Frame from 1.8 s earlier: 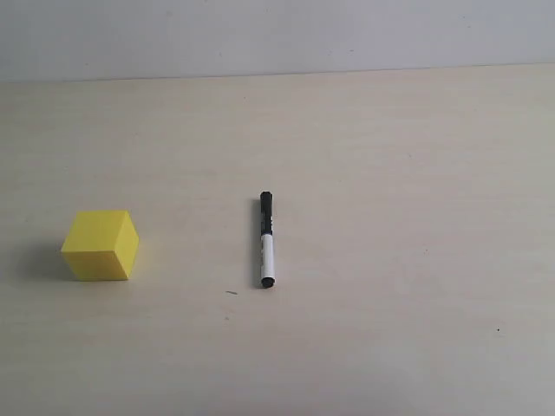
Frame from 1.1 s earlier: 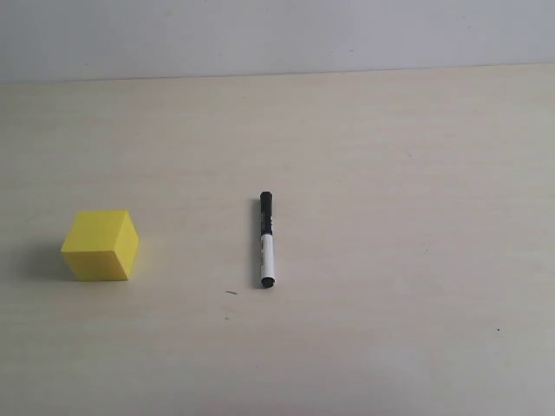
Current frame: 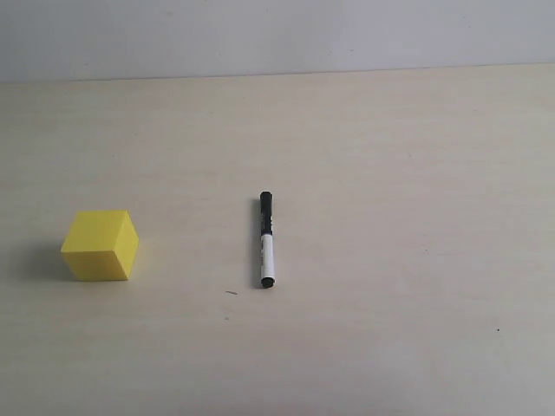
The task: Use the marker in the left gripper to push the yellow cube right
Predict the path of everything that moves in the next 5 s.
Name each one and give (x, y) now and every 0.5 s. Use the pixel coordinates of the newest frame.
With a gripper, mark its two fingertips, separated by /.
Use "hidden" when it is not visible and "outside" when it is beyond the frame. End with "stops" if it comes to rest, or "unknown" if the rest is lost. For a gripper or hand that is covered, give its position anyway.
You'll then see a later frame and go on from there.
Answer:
black and white marker: (267, 239) (267, 239) (267, 239) (267, 239) (267, 239) (267, 239) (268, 238) (270, 235) (273, 223) hidden hidden
robot's left gripper: outside (150, 192)/(151, 192) (262, 229)/(263, 229) (245, 237)/(279, 244) (259, 243)/(294, 250) (252, 240)/(287, 245) (257, 244)/(292, 248) (259, 252)/(286, 255) (260, 207)/(276, 212) (102, 171)/(120, 182) outside

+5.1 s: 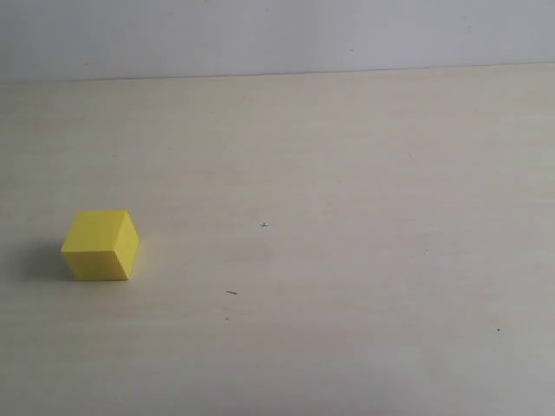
black and white marker: hidden hidden (15, 249) (46, 255) (56, 257) (119, 237) (93, 227) (129, 223) (150, 228) (134, 225) (169, 225)
yellow cube: (101, 245) (101, 245) (109, 245) (129, 243) (153, 239) (197, 231) (198, 230) (232, 228) (236, 229) (237, 229) (268, 232)
robot's left gripper: outside outside outside outside (26, 257)/(22, 272) (89, 236)/(87, 251) (66, 227)/(65, 242) (106, 220)/(104, 236) (132, 225)/(129, 241) (95, 227)/(93, 243) (168, 218)/(165, 235)

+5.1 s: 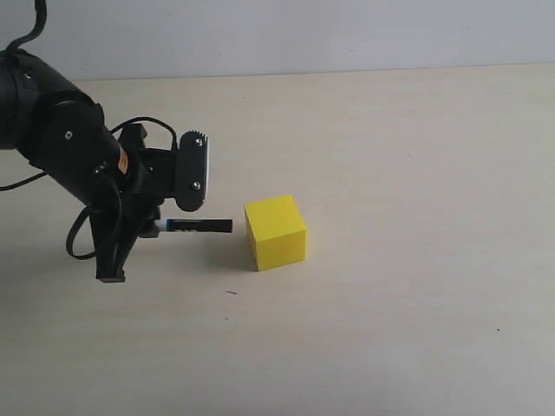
black and white marker: (179, 225) (173, 219) (201, 221) (213, 232) (196, 231) (179, 229) (186, 228) (241, 243) (259, 244) (295, 235) (316, 238)
yellow cube: (276, 232) (282, 230) (294, 228) (299, 229) (299, 229) (300, 230) (300, 230) (346, 231) (371, 232) (379, 230) (399, 226)
robot's left gripper: (156, 220)/(153, 237) (179, 210)/(178, 226) (160, 216)/(160, 231) (182, 234)/(180, 250) (132, 231)/(132, 247) (143, 216)/(143, 231) (167, 227)/(166, 241) (221, 235)/(219, 250) (238, 241)/(237, 257) (301, 232)/(301, 248) (290, 235)/(290, 250)

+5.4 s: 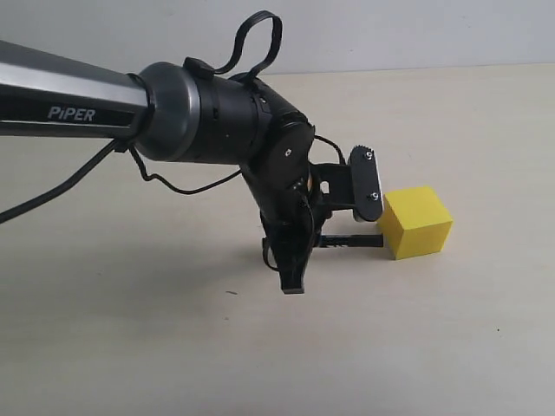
black and white marker: (332, 241) (336, 223) (350, 226) (319, 178) (291, 165) (272, 187) (253, 208) (251, 216) (254, 219) stops
yellow cube: (415, 222) (424, 218) (427, 218) stops
robot's left gripper: (310, 239)/(310, 254) (329, 214)/(330, 229) (316, 228)/(318, 244) (316, 217)/(322, 231) (252, 164)/(269, 163) (236, 217)/(252, 217) (242, 226)/(258, 226) (249, 225)/(264, 224) (250, 237)/(265, 236) stops

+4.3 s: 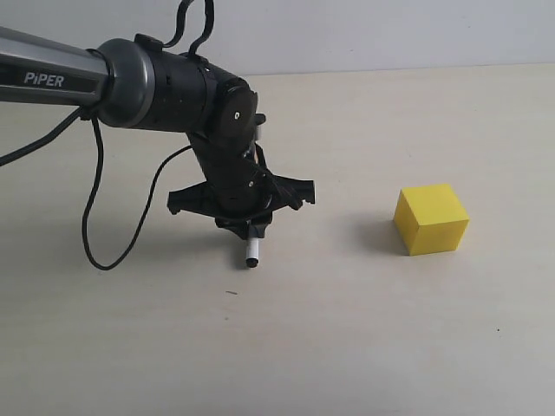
robot's left gripper: (250, 236)/(266, 236) (250, 236)/(266, 236) (251, 238)/(266, 237) (237, 234)/(289, 234) (264, 155)/(269, 156) outside outside outside outside stops

